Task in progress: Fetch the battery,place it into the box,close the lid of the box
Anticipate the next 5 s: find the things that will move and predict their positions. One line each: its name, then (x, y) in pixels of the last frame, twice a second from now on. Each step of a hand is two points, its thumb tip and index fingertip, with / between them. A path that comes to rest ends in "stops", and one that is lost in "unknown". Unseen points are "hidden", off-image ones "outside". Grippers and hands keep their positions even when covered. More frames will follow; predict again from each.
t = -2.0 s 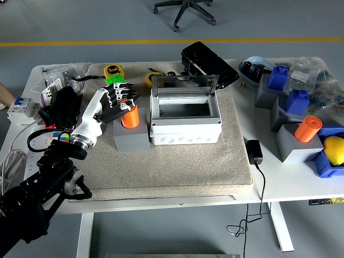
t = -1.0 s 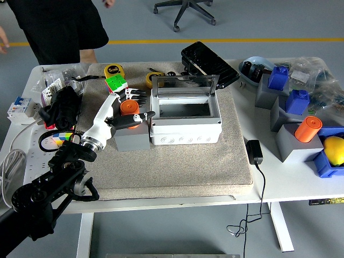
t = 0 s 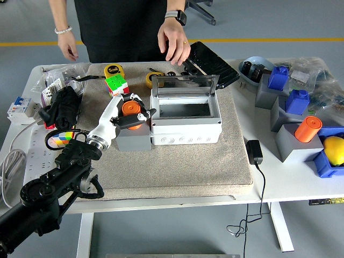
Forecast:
orange cylindrical battery: (132, 115) (134, 116) (145, 109) (167, 103) (186, 104) (184, 101) (176, 107) (172, 110) stops
left robot hand: (155, 110)/(145, 108) (155, 108)/(146, 109) (169, 102)/(159, 101) (193, 102)/(184, 98) (210, 111)/(206, 98) (207, 111)/(203, 98) (203, 115)/(202, 100) (210, 114)/(211, 95) (229, 93)/(225, 73) (201, 103)/(195, 83) (185, 113)/(180, 94)
human hand with bracelet on the left: (77, 56)/(74, 60) (117, 42)/(114, 46) (114, 47)/(112, 51) (112, 48)/(111, 52) (112, 48)/(111, 52) (111, 49)/(110, 53) stops
human hand with watch on the right: (162, 52)/(167, 60) (173, 75)/(178, 85) (173, 77)/(180, 89) stops

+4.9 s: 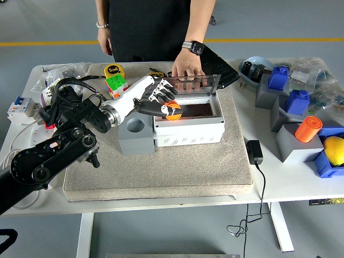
orange cylindrical battery: (172, 110) (178, 109) (188, 110) (191, 110) (192, 110) stops
transparent box lid: (186, 86) (186, 87) (186, 87) (186, 87) (186, 87) (187, 88) (189, 94) (190, 102) (189, 109) stops
left robot hand: (182, 111)/(177, 92) (197, 118)/(192, 99) (216, 111)/(211, 93) (216, 81)/(210, 62) (208, 74)/(204, 54) (197, 97)/(193, 78) (206, 108)/(201, 89) (210, 119)/(205, 101) (212, 117)/(207, 99) (146, 55)/(143, 46) (82, 45)/(78, 41)
human hand with bracelet on the left: (112, 51)/(111, 55) (112, 51)/(111, 55) (111, 51)/(110, 55) (112, 51)/(111, 55) (112, 51)/(111, 55) (112, 51)/(111, 55) (112, 51)/(111, 55) (112, 52)/(110, 56) (112, 51)/(111, 55) (114, 34)/(113, 38) (75, 21)/(73, 24)
human hand with watch on the right: (173, 77)/(181, 90) (173, 77)/(181, 90) (173, 77)/(180, 90) (173, 78)/(180, 91) (173, 78)/(180, 91) (175, 77)/(181, 90) (175, 78)/(182, 90) (176, 81)/(182, 90) (175, 80)/(182, 90) (176, 82)/(181, 92) (109, 35)/(114, 41)

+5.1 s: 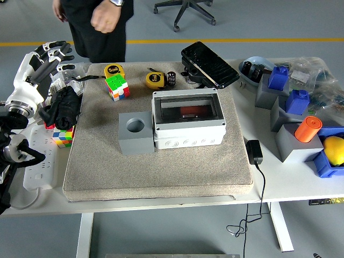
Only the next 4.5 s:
left robot hand: (69, 46)/(66, 42) (54, 41)/(50, 39) (55, 43)/(50, 40) (59, 46)/(54, 43) (69, 50)/(64, 47) (72, 51)/(68, 48) (73, 51)/(68, 48) (71, 51)/(66, 48) (67, 51)/(62, 48) (67, 51)/(62, 48)

